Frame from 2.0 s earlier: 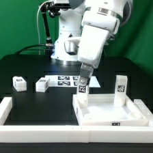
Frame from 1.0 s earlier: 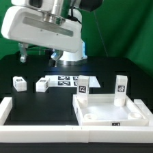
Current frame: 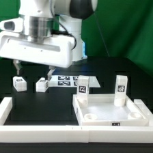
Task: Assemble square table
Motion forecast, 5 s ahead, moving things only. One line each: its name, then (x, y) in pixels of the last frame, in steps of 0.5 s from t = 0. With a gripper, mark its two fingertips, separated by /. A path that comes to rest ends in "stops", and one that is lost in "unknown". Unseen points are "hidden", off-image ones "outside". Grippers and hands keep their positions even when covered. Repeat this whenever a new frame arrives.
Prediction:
white table leg: (43, 84) (43, 84) (43, 84) (43, 84) (43, 84) (43, 84) (43, 84) (43, 84) (42, 84) (40, 82) (43, 77)
gripper: (21, 75)/(43, 79) (26, 74)/(47, 76) (25, 71)/(46, 74) (30, 71)/(49, 73) (29, 75)/(48, 78) (29, 80)/(48, 82) (34, 82)/(52, 85) (34, 81)/(51, 84) (38, 82)/(46, 83) (35, 78)/(44, 79) (34, 66)/(44, 67)

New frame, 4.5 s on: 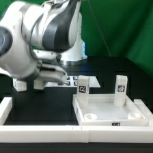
white table leg: (40, 82) (43, 77) (46, 72) (51, 69) (99, 74) (108, 75) (124, 88) (131, 95) (137, 96) (135, 98) (138, 98)
gripper: (35, 78)/(44, 79) (34, 66)/(44, 67) (41, 61)/(52, 62) (45, 61)/(57, 63) (99, 67)/(111, 68) (103, 67)/(115, 67) (119, 80)/(131, 79) (125, 87)/(137, 87) (130, 87)/(142, 87) (130, 90)/(143, 89) (135, 91)/(147, 90)

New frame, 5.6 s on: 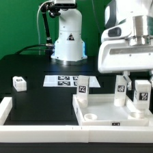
white table leg: (142, 97) (139, 98) (140, 102) (140, 105) (140, 106) stops
white square tabletop with two attached legs: (108, 110) (109, 111) (111, 112) (112, 113) stops
gripper: (136, 87)/(148, 87) (130, 90)/(142, 89) (132, 96)/(144, 96) (134, 98)/(146, 98) (127, 98)/outside (127, 98)/outside (125, 99)/(152, 99) (127, 95)/outside (132, 99)/outside (136, 99)/(149, 100) (136, 100)/(148, 102)

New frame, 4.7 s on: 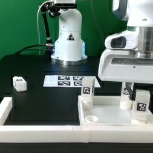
gripper: (136, 100)/(149, 101) (134, 99)/(143, 102) (136, 99)/(140, 103) (142, 98)/(150, 104) (140, 100)/outside (126, 101)/outside (134, 101)/(147, 103) (135, 100)/(142, 104) (137, 99)/(139, 104) (131, 99)/(152, 108) (135, 100)/outside

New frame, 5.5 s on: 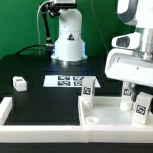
white table leg: (142, 109) (141, 109) (142, 109) (141, 109) (141, 108) (141, 107) (139, 105) (139, 105) stops
white square tabletop with two attached legs: (113, 114) (113, 114) (113, 114) (113, 114) (113, 114) (112, 114) (111, 111) stops
gripper: (139, 102)/(152, 105) (141, 102)/(147, 106) (145, 101)/(149, 107) (142, 102)/outside (133, 99)/outside (137, 99)/outside (144, 100)/(145, 100) (142, 99)/(143, 99) (127, 90)/(151, 92) (127, 98)/outside (132, 98)/(151, 102)

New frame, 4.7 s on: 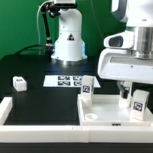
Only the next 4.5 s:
white table leg: (139, 105) (140, 107) (141, 108) (141, 109) (141, 109) (141, 109) (141, 109) (142, 109) (141, 109) (140, 109)
white square tabletop with two attached legs: (111, 111) (112, 113) (113, 114) stops
gripper: (127, 98)/outside (134, 98)/(146, 101) (139, 99)/(143, 103) (141, 99)/(144, 104) (144, 99)/outside (133, 100)/outside (132, 107)/outside (134, 106)/(151, 108) (136, 106)/(149, 108) (137, 105)/(142, 109)

